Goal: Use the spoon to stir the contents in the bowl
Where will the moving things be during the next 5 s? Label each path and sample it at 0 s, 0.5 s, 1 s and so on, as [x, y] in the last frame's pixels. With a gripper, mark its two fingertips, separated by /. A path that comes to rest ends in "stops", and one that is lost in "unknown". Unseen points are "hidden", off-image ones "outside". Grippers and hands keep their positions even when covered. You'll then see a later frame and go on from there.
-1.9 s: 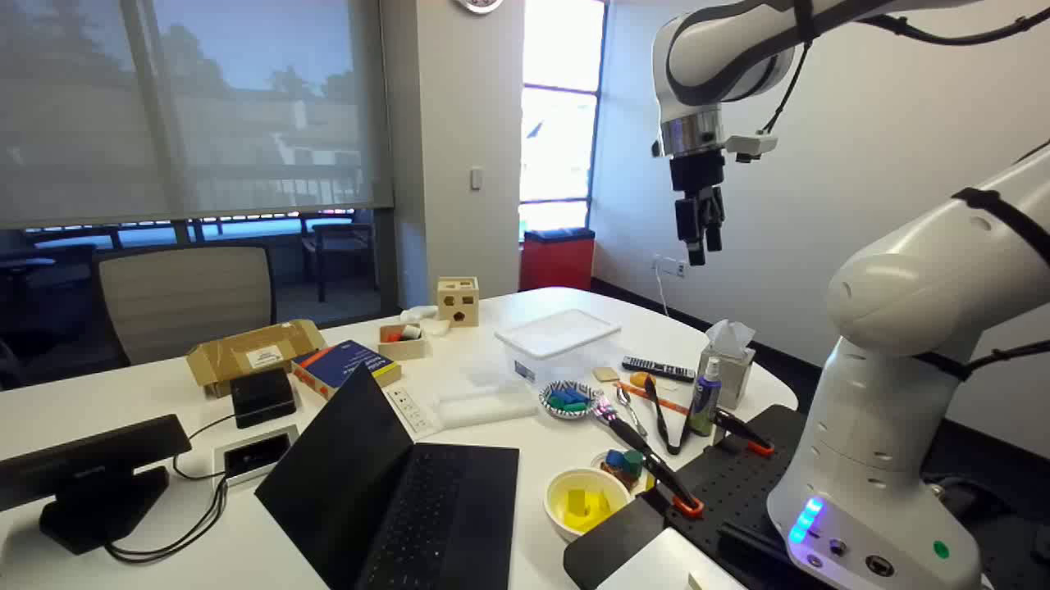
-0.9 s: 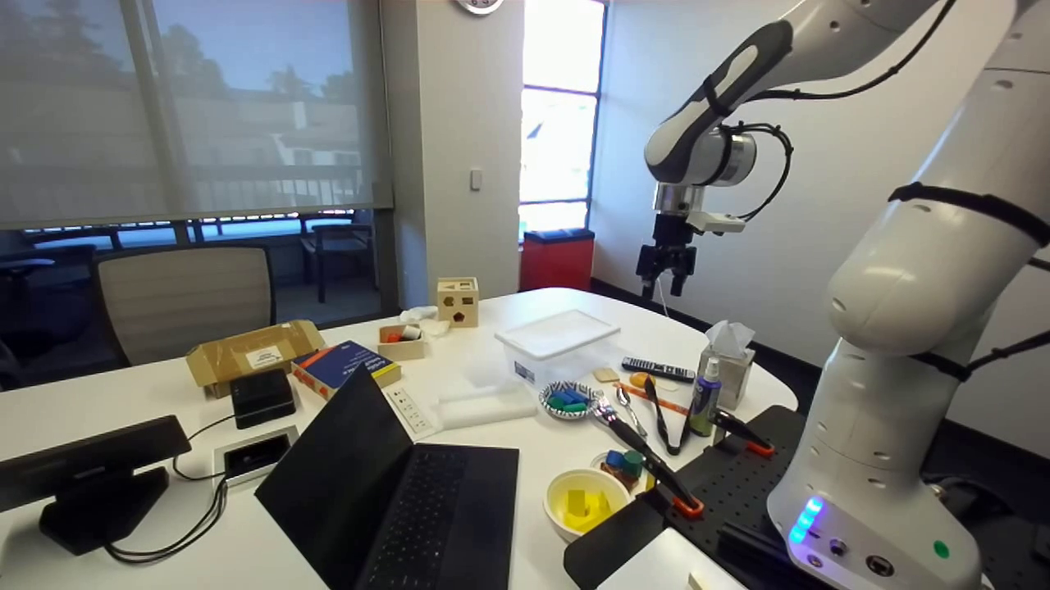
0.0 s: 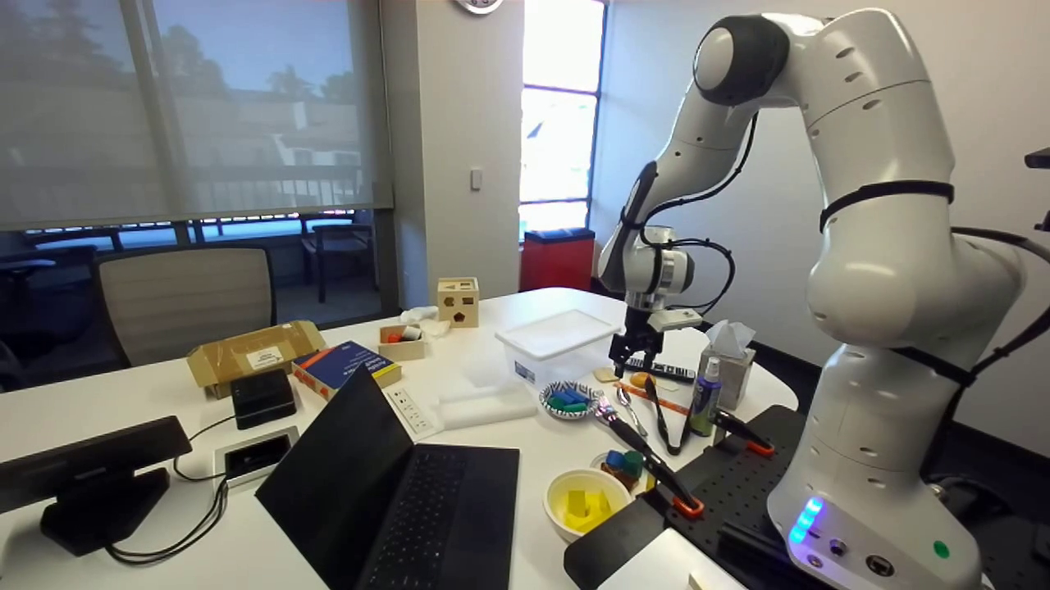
gripper: [646, 369]/[621, 376] [647, 392]/[624, 403] [644, 403]/[623, 414] [641, 411]/[633, 416] [644, 415]/[643, 416] [646, 414]/[642, 416] [657, 412]/[640, 422] [658, 412]/[638, 423] [652, 417]/[646, 420] [649, 419]/[647, 420] [637, 414]/[634, 416]

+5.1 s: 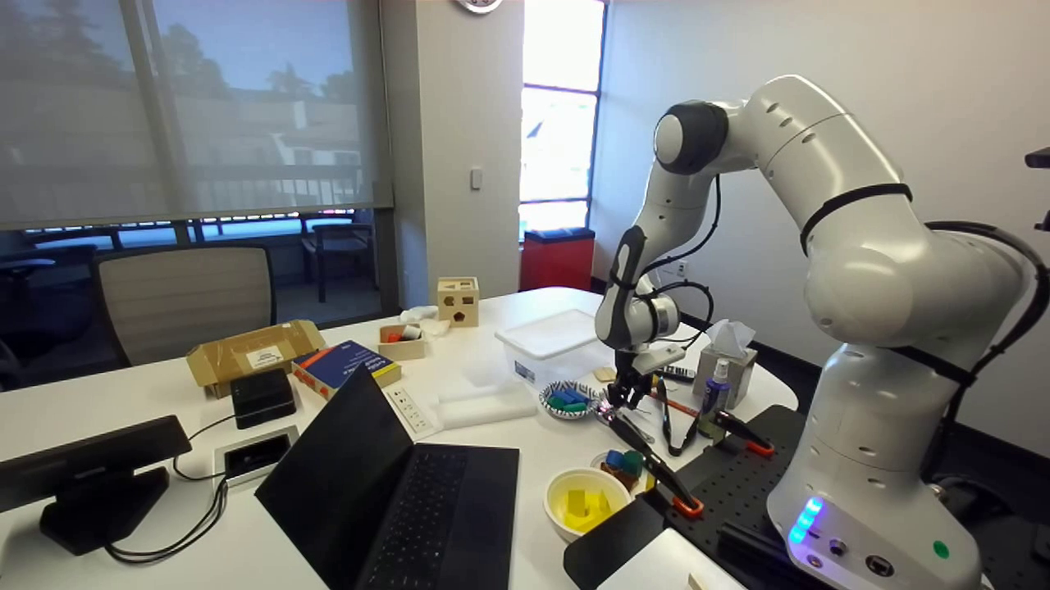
gripper: [633, 411]/[631, 412] [634, 402]/[631, 403] [639, 397]/[637, 398] [651, 401]/[645, 404] [647, 401]/[645, 402] [649, 397]/[633, 406] [649, 397]/[625, 410] [646, 409]/[634, 416] [638, 415]/[636, 417] [640, 415]/[638, 416] [638, 400]/[635, 401]

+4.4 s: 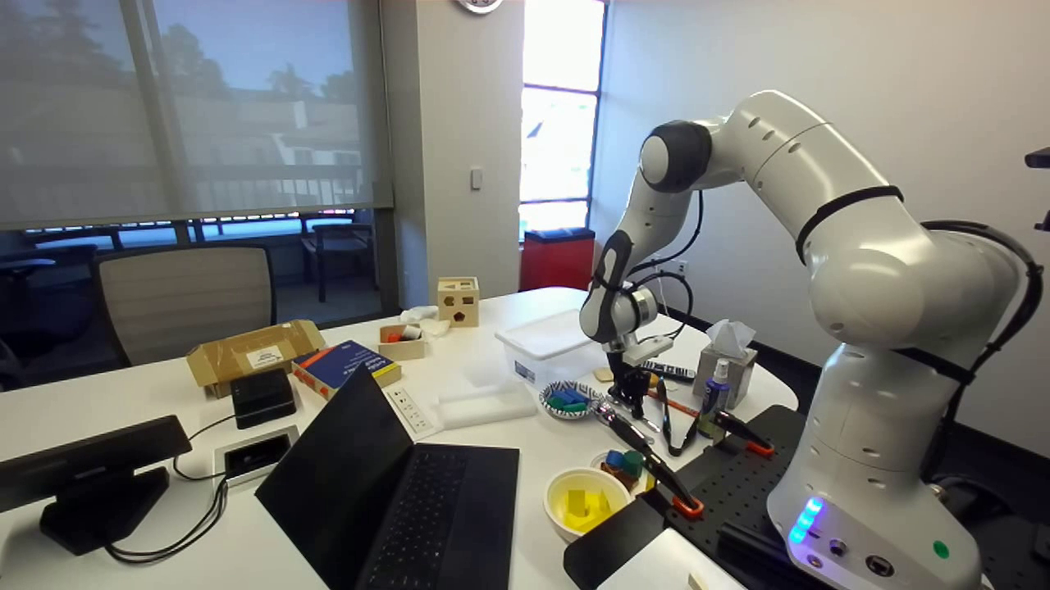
metal spoon: [632, 411] [627, 396] [622, 381] [612, 381] [599, 389] [590, 394] [586, 395] [579, 390] [575, 386] [582, 394] [597, 403]
gripper: [639, 415]/[637, 416] [639, 405]/[637, 406] [628, 380]/[626, 381] [617, 383]/[614, 383] [603, 392]/[599, 391] [590, 397]/[586, 396] [583, 402]/[579, 400] [566, 397]/[563, 395] [564, 392]/[561, 390] [566, 400]/[563, 398] [585, 405]/[582, 403]

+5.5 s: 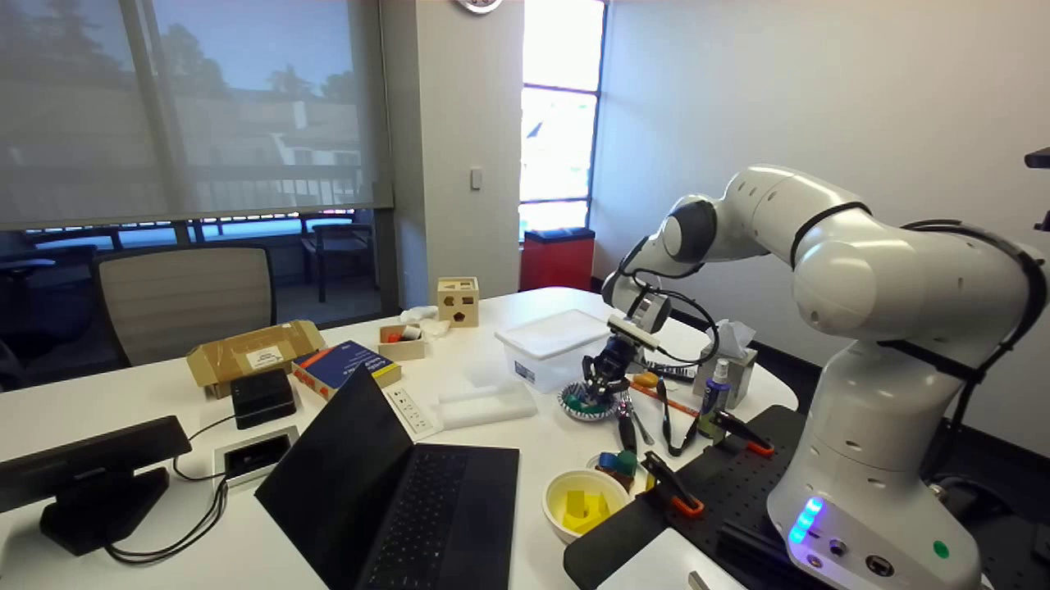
gripper: [591, 400]/[588, 398] [574, 395]/[571, 393] [581, 404]/[578, 402] [598, 412]/[595, 411] [578, 406]/[575, 404] [570, 395]/[567, 393] [584, 399]/[581, 397] [595, 400]/[592, 398] [589, 399]/[586, 397] [569, 384]/[567, 381] [602, 384]/[598, 382]

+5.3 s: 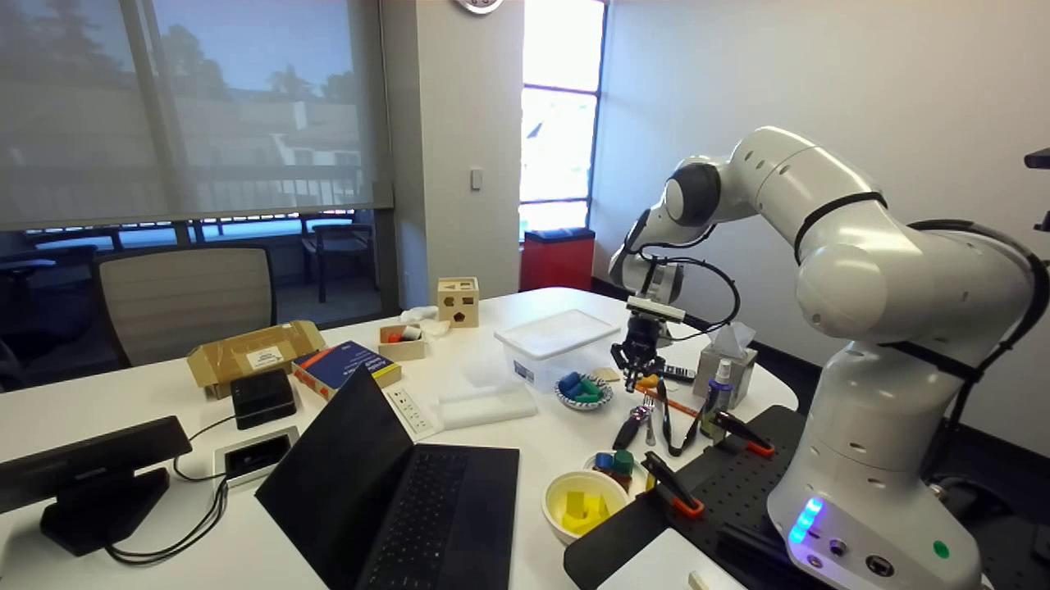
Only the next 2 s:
metal spoon: [628, 390] [613, 411] [602, 426] stops
gripper: [631, 388]/[628, 387] [623, 412]/[619, 411] [637, 416]/[614, 410] [658, 370]/[621, 369] [665, 333]/[633, 343]

